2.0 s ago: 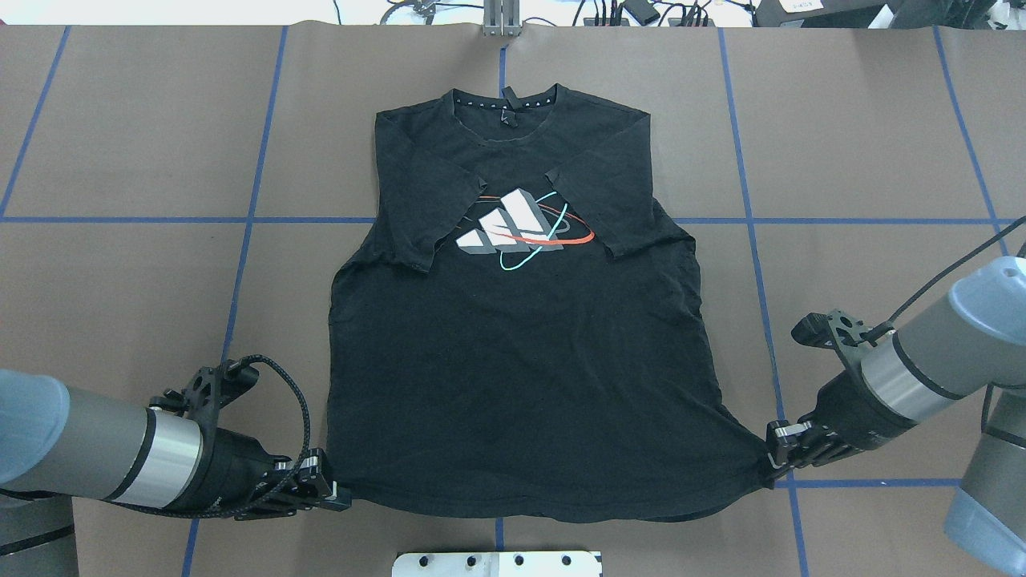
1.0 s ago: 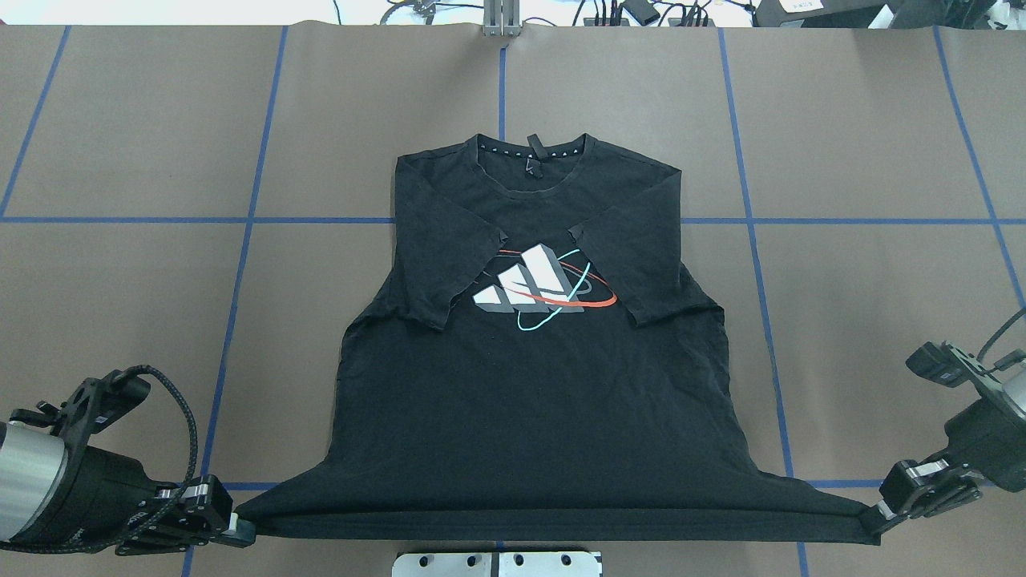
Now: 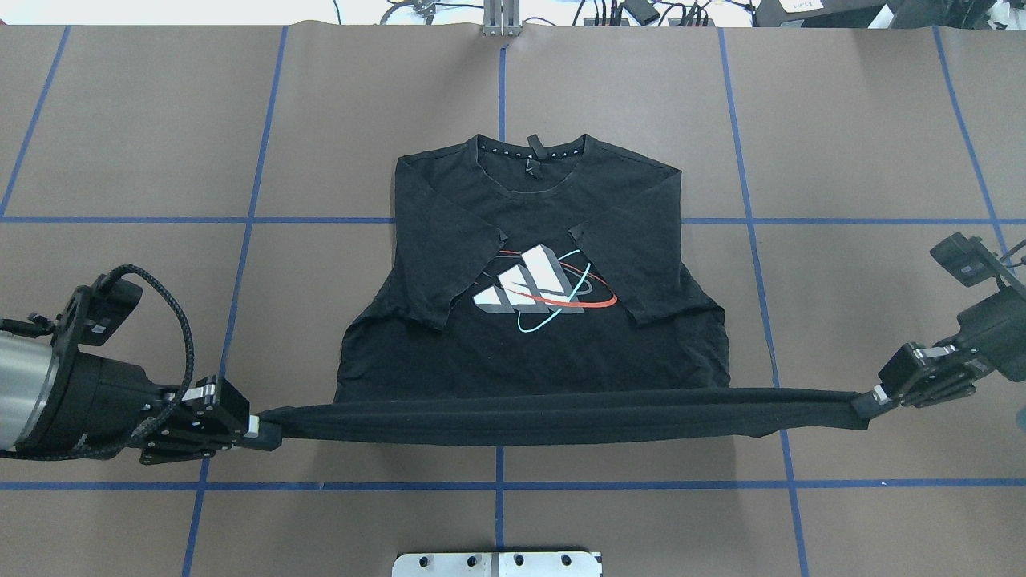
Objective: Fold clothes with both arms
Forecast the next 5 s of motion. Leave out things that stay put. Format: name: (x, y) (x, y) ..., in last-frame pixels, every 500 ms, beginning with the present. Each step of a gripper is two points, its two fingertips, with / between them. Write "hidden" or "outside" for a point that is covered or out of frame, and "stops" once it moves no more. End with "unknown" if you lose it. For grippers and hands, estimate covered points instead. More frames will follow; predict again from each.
black T-shirt: (539, 306) (542, 292) (540, 272) (539, 258) (539, 251) stops
robot's left gripper: (281, 439)/(283, 437) (319, 326)/(321, 324) (311, 240)/(312, 238) (350, 187)/(352, 186) (347, 162)/(349, 160) (346, 152)/(348, 151) (349, 148)/(350, 147) (372, 148)/(373, 146) (373, 155)/(374, 153) (369, 157)/(371, 156) (350, 146)/(376, 124)
robot's right gripper: (855, 413)/(855, 414) (829, 329)/(829, 329) (784, 248)/(785, 248) (766, 183)/(767, 184) (751, 158)/(752, 159) (748, 151)/(749, 152) (731, 138)/(732, 139) (708, 139)/(709, 139) (706, 139)/(707, 140) (708, 140)/(710, 141) (695, 124)/(721, 145)

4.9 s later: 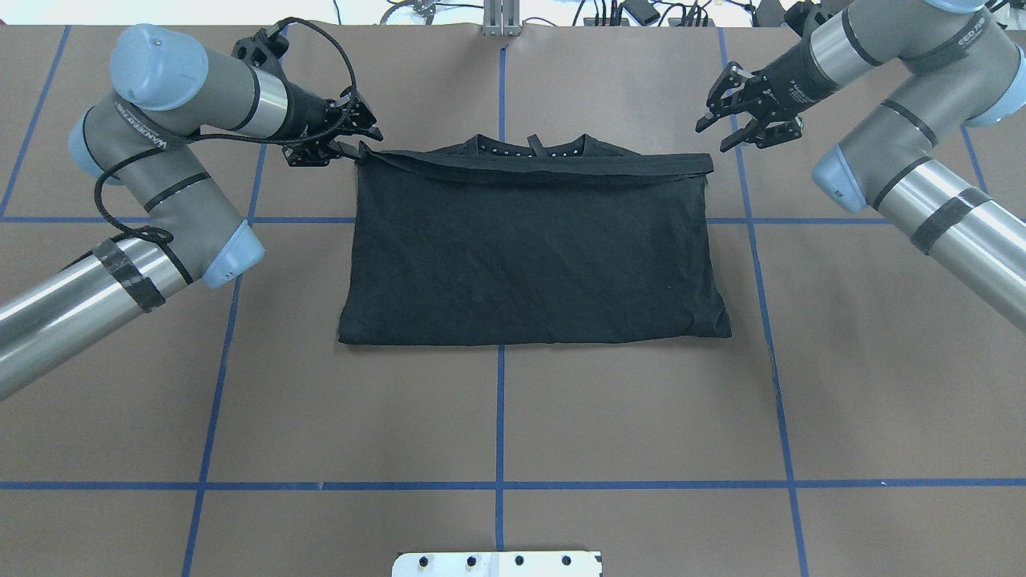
black T-shirt: (534, 245) (534, 245) (534, 245) (534, 245) (534, 245) (534, 245) (532, 247) (526, 275) (515, 306) (499, 323) (495, 334)
robot's left gripper: (360, 151)/(377, 137) (327, 137)/(368, 100) (326, 127)/(368, 89) (331, 120)/(376, 79) stops
robot's right gripper: (698, 130)/(718, 146) (685, 112)/(728, 148) (678, 199)/(723, 230) (692, 273)/(739, 300) (695, 300)/(739, 324) (686, 312)/(723, 330) (698, 324)/(704, 327) (686, 372)/(688, 373) (598, 457)/(601, 457) (525, 461)/(529, 462) (500, 469)/(503, 470)

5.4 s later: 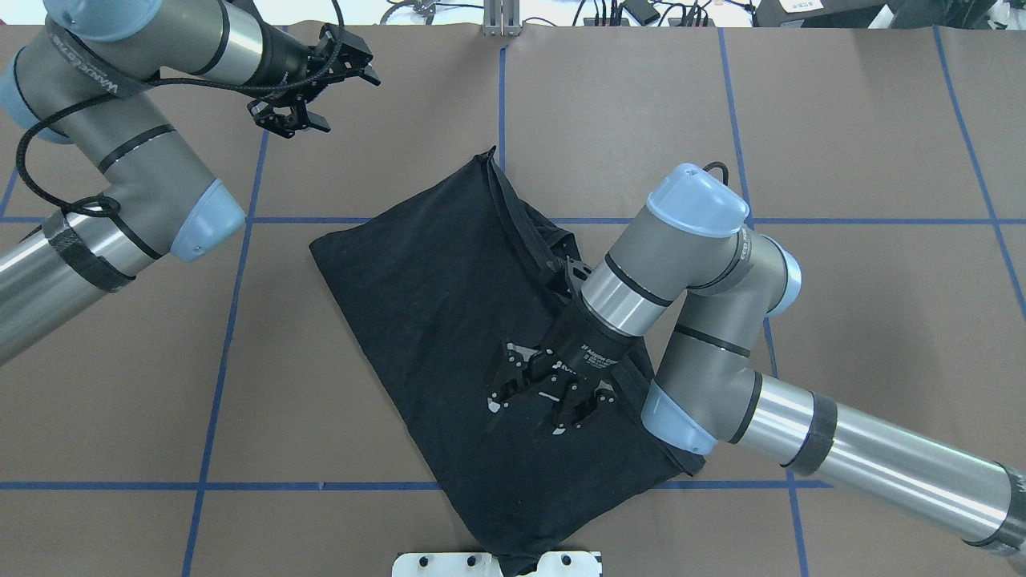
black T-shirt: (500, 356) (500, 356) (500, 356) (500, 356) (500, 356) (501, 356) (503, 355) (505, 352) (503, 336) (497, 312) (497, 299)
robot's left gripper: (329, 125)/(375, 83) (308, 157)/(354, 121) (310, 224)/(356, 195) (303, 241)/(349, 214) (311, 259)/(356, 235) (320, 258)/(356, 238) (342, 244)/(346, 243) (344, 235)/(347, 234) (370, 196)/(373, 195) (387, 148)/(390, 146) (414, 128)/(417, 127)
robot's right gripper: (488, 427)/(527, 441) (514, 322)/(574, 353) (538, 254)/(595, 290) (539, 243)/(595, 280) (540, 241)/(595, 278) (539, 233)/(594, 271) (540, 231)/(595, 269) (548, 223)/(603, 261) (566, 198)/(619, 238) (583, 175)/(635, 218) (589, 167)/(640, 211)

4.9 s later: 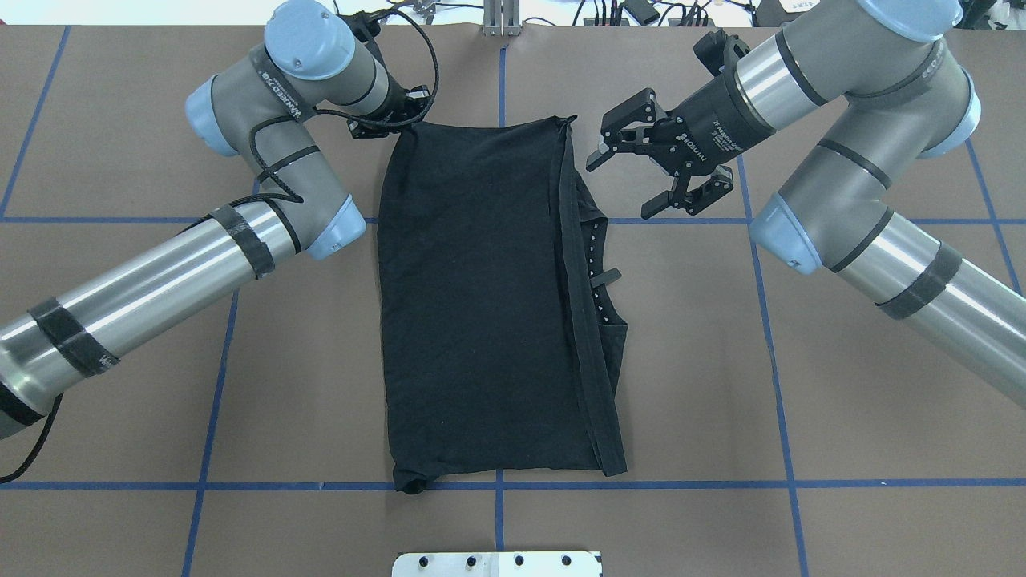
robot's left gripper: (409, 132)/(411, 130) (418, 123)/(421, 122) (404, 111)/(431, 99) (386, 97)/(439, 76) (352, 112)/(407, 94) (316, 139)/(372, 123) (299, 154)/(355, 139) stops
robot's right gripper: (588, 169)/(639, 212) (590, 166)/(640, 210) (584, 171)/(634, 214) (556, 191)/(606, 228) (533, 215)/(587, 241) (538, 307)/(603, 309) (552, 379)/(616, 368) (555, 390)/(615, 377) (557, 396)/(617, 381) (565, 394)/(624, 377) (572, 389)/(630, 372)

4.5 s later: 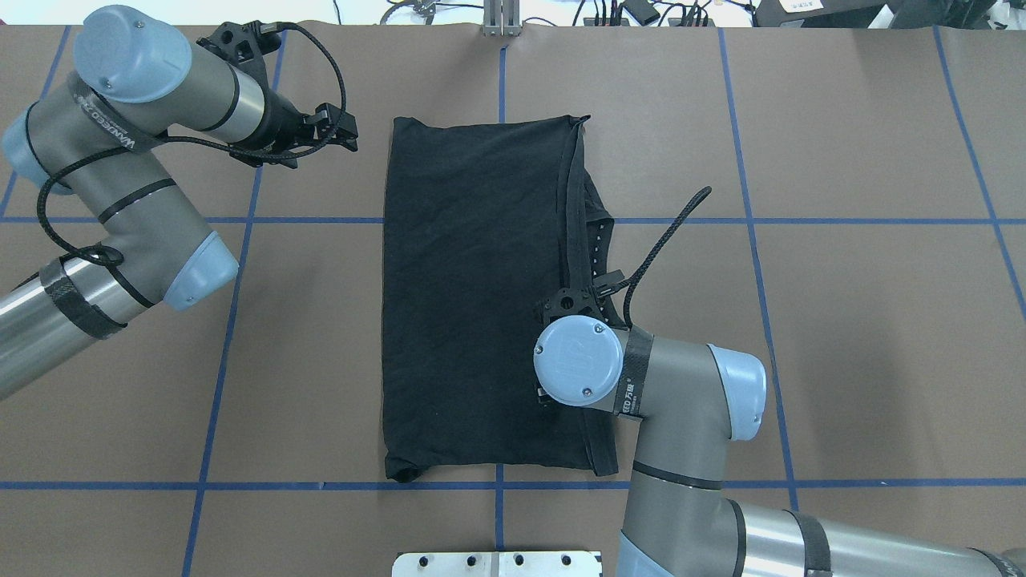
robot's right gripper: (565, 394)/(623, 378) (571, 390)/(630, 373) (580, 384)/(638, 367) (613, 371)/(671, 352) (668, 357)/(725, 333) (629, 358)/(687, 333) (598, 387)/(655, 359) (578, 407)/(634, 378) (583, 412)/(638, 383) stops

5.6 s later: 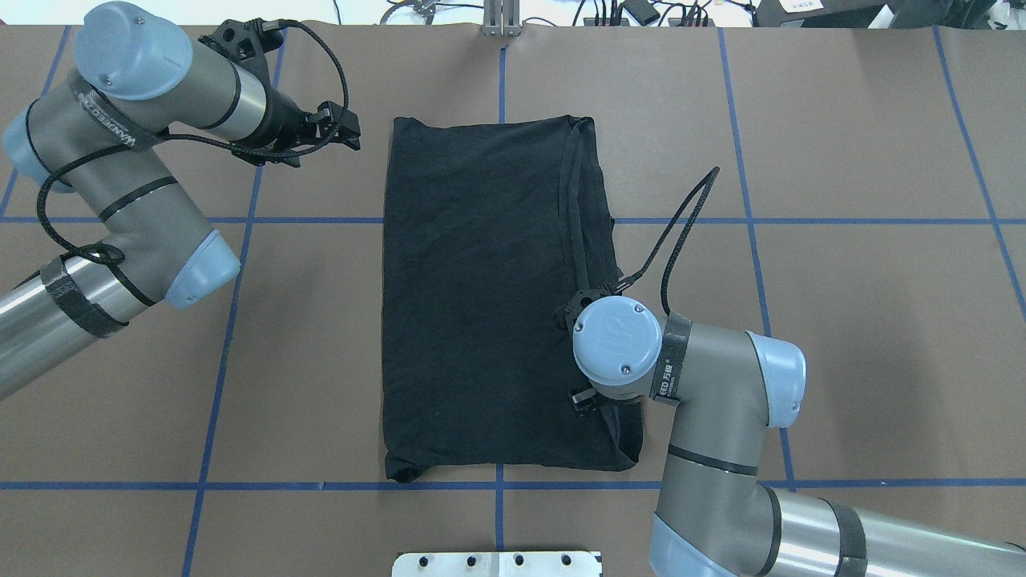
robot's right gripper: (596, 403)/(651, 375) (608, 392)/(663, 366) (630, 378)/(685, 353) (641, 360)/(699, 335) (608, 338)/(666, 314) (573, 321)/(629, 297) (574, 311)/(628, 288) (584, 307)/(639, 285) (585, 315)/(639, 292) (603, 309)/(656, 286) (646, 300)/(699, 276)

